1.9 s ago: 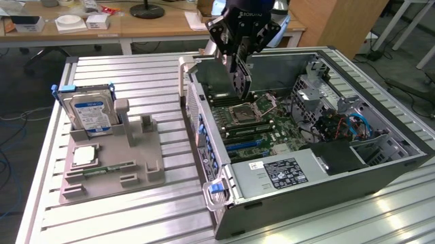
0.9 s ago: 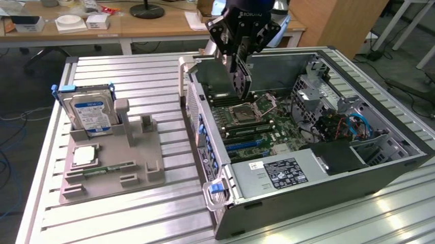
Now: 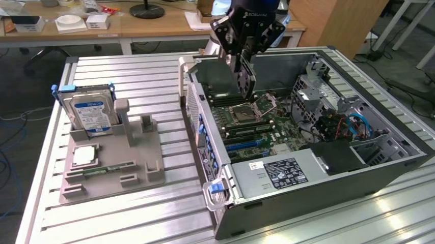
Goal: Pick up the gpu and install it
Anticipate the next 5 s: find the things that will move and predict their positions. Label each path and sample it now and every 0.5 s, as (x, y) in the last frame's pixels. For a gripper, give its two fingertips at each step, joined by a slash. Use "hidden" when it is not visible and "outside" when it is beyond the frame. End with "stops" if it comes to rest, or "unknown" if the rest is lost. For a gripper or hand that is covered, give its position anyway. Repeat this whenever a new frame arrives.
graphics card: (243, 73) (249, 72) (256, 72) (263, 71) (270, 70) (277, 69) (283, 68) (289, 68) stops
gripper: (243, 69)/(235, 70) (250, 69)/(242, 69) (258, 68)/(250, 69) (266, 68)/(259, 68) (272, 67)/(265, 68) (279, 67)/(273, 67) (286, 66)/(280, 67) (293, 66)/(287, 67) stops

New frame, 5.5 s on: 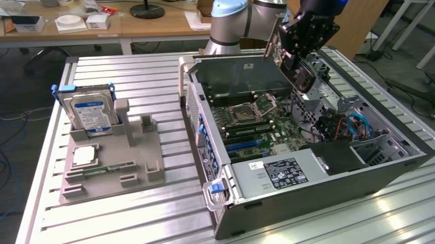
graphics card: (292, 67) (291, 67) (290, 67) (289, 67) (289, 67) (287, 67) (286, 68) (285, 68) (284, 69) stops

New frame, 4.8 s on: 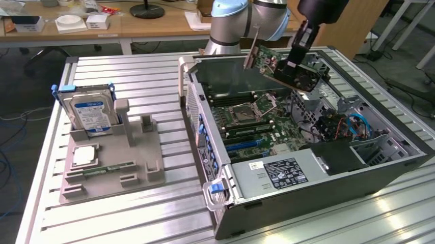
graphics card: (282, 70) (282, 70) (281, 70) (280, 71) (280, 72) (280, 74) (280, 75) (280, 76) (280, 78) (279, 81) (279, 83)
gripper: (289, 70)/(287, 74) (289, 70)/(288, 74) (288, 70)/(287, 74) (287, 72)/(287, 76) (287, 73)/(287, 77) (287, 74)/(288, 78) (287, 75)/(288, 79) (286, 76)/(288, 81) (285, 78)/(287, 83) stops

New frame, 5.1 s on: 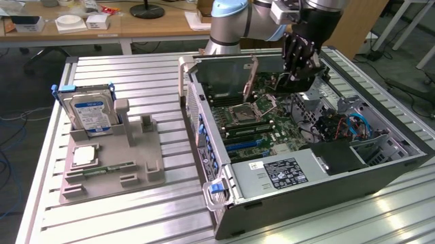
graphics card: (279, 83) (276, 85) (274, 86) (272, 88) (269, 91) (266, 93) (264, 96) (263, 98) (261, 100) (260, 103) (259, 106)
gripper: (285, 82)/(288, 86) (282, 82)/(285, 87) (279, 83)/(282, 88) (280, 85)/(283, 90) (278, 87)/(281, 91) (274, 89)/(277, 94) (271, 92)/(274, 97) (270, 94)/(273, 99) (269, 97)/(272, 102) (267, 99)/(270, 104) (266, 101)/(269, 106)

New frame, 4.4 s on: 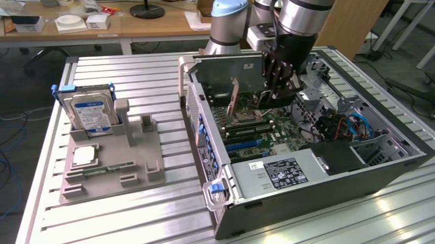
graphics card: (260, 103) (259, 105) (259, 107) (258, 109) (257, 110) (257, 112) (256, 113) (256, 116) (253, 118) (252, 121) (250, 123)
gripper: (267, 98)/(270, 103) (266, 101)/(270, 106) (264, 103)/(267, 108) (265, 105)/(268, 111) (265, 107)/(268, 113) (264, 109)/(267, 115) (262, 111)/(265, 117) (263, 114)/(265, 120) (260, 117)/(263, 122) (258, 119)/(261, 124) (257, 121)/(260, 127)

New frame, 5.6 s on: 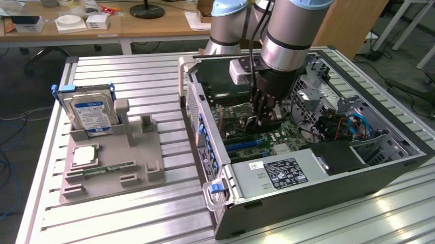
graphics card: (249, 125) (248, 127) (247, 129) (245, 131) (245, 132) (244, 133) (244, 134) stops
gripper: (255, 123)/(257, 128) (254, 125)/(257, 130) (252, 127)/(255, 132) (251, 129)/(254, 134) (251, 130)/(253, 136) (249, 132)/(252, 137) (249, 133)/(251, 138) stops

